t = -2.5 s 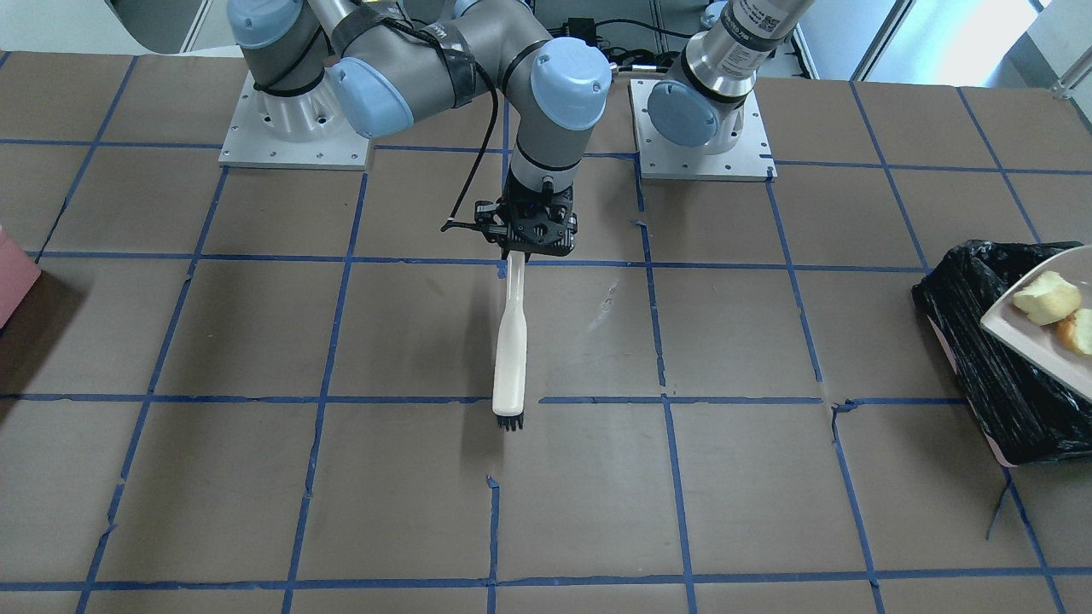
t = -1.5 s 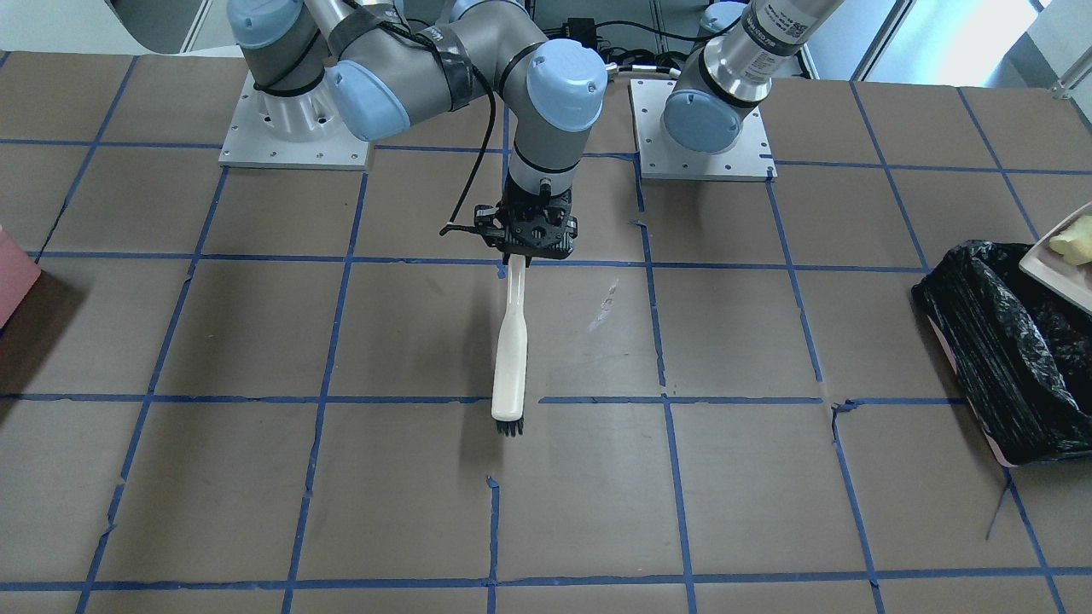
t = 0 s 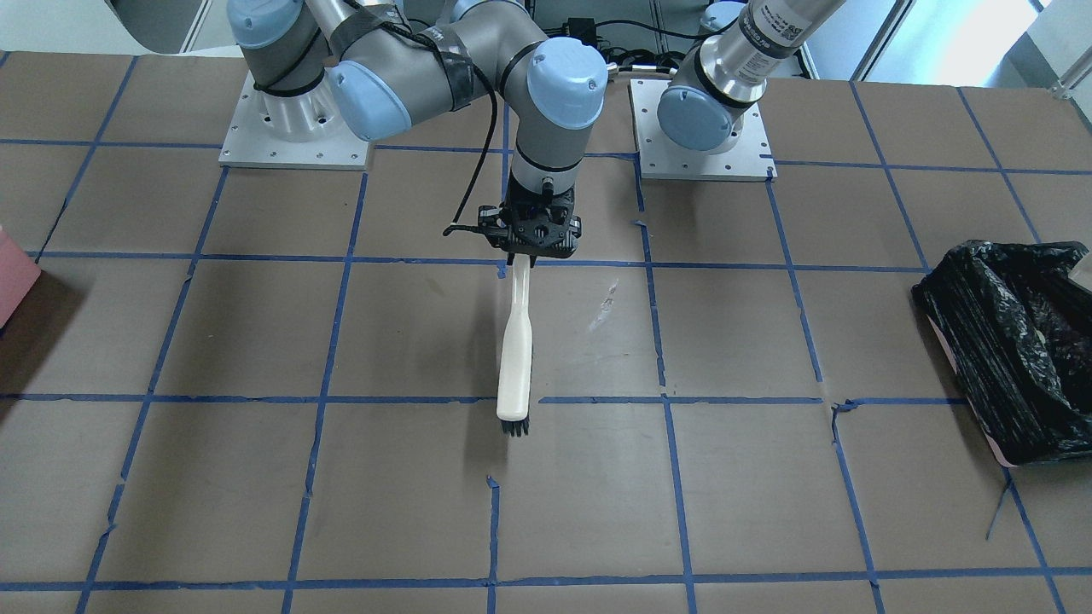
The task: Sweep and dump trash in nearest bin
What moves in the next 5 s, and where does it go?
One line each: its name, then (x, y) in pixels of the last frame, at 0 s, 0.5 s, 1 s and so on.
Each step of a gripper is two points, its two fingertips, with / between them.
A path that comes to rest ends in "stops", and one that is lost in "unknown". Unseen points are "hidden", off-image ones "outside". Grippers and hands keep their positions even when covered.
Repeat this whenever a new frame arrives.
white brush with black bristles: (515, 346) (510, 336) (506, 328) (505, 324) stops
white plastic dustpan: hidden hidden hidden hidden hidden hidden hidden (1089, 283) (1059, 345) (1025, 417) (968, 466)
robot's left gripper: outside outside outside outside outside outside outside outside outside outside (1063, 353)/(1032, 336)
robot's right gripper: (526, 264)/(509, 262) (519, 260)/(502, 257) (513, 250)/(497, 248) (513, 247)/(497, 245) (513, 249)/(497, 246) (522, 249)/(488, 244) (540, 254)/(482, 246) (534, 254)/(469, 243) (506, 234)/(438, 221) (486, 219)/(417, 204) (444, 212)/(370, 197)

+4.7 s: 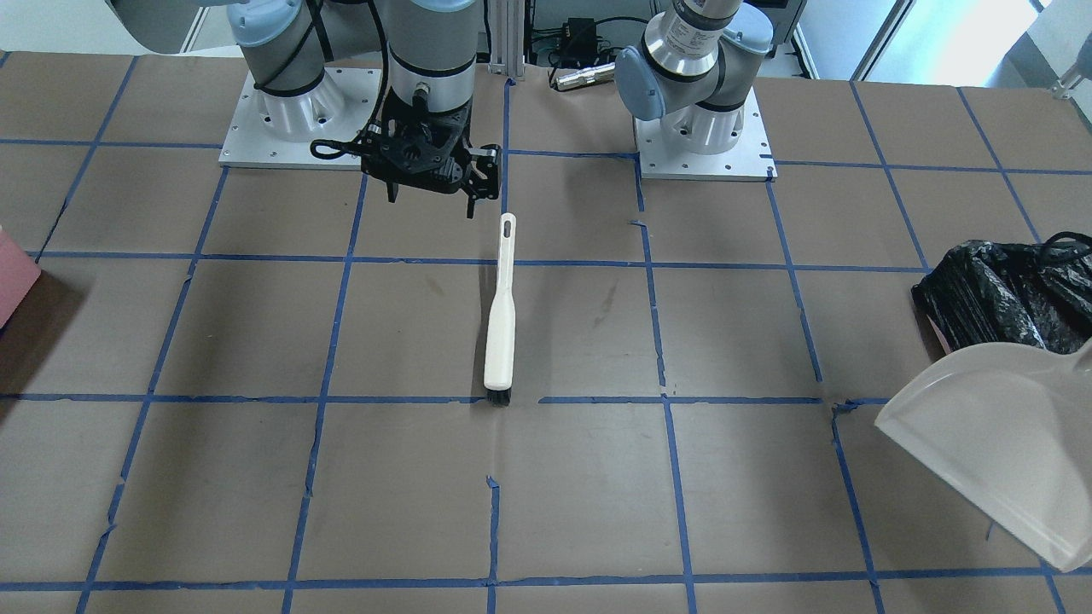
white plastic dustpan: (1013, 442) (944, 479) (800, 494) (648, 508) (544, 517) (502, 521) (481, 522) (479, 519) stops
robot's left gripper: outside (1012, 372)/(981, 355) (865, 408)/(837, 393) (719, 396)/(693, 383) (602, 391)/(578, 381) (551, 394)/(527, 389) (520, 385)/(497, 379) stops
robot's right gripper: (470, 215)/(399, 200) (431, 213)/(356, 198) (383, 222)/(303, 210) (356, 224)/(273, 213) (323, 216)/(239, 205) (318, 210)/(232, 199) stops

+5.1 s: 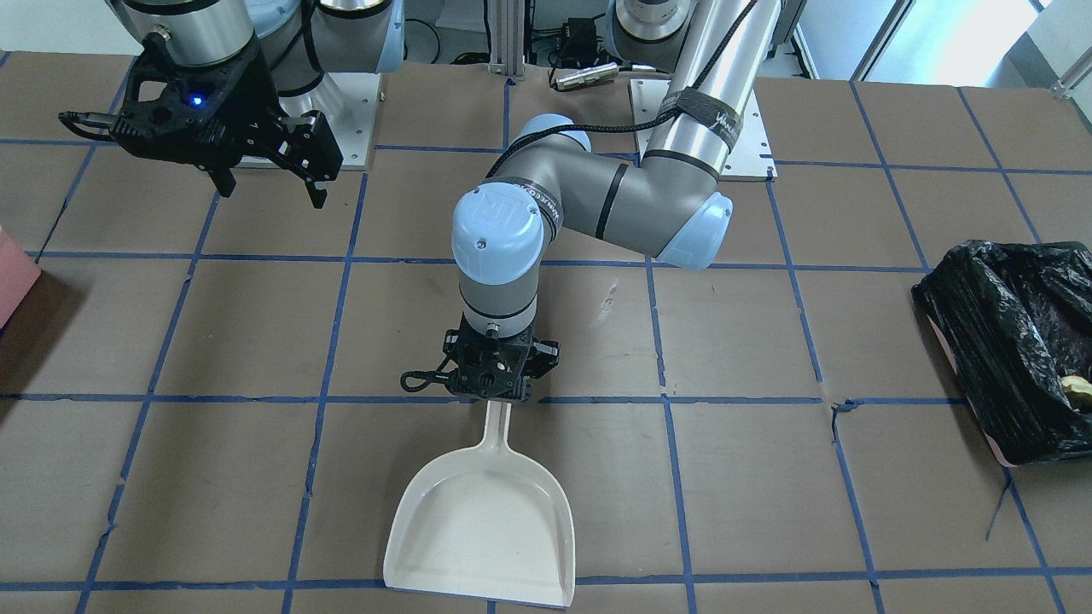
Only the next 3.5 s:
robot's left gripper: (513, 382)/(489, 379) (537, 380)/(476, 374) (623, 367)/(550, 362) (745, 312)/(665, 298) (807, 232)/(720, 214) (749, 226)/(668, 203) stops

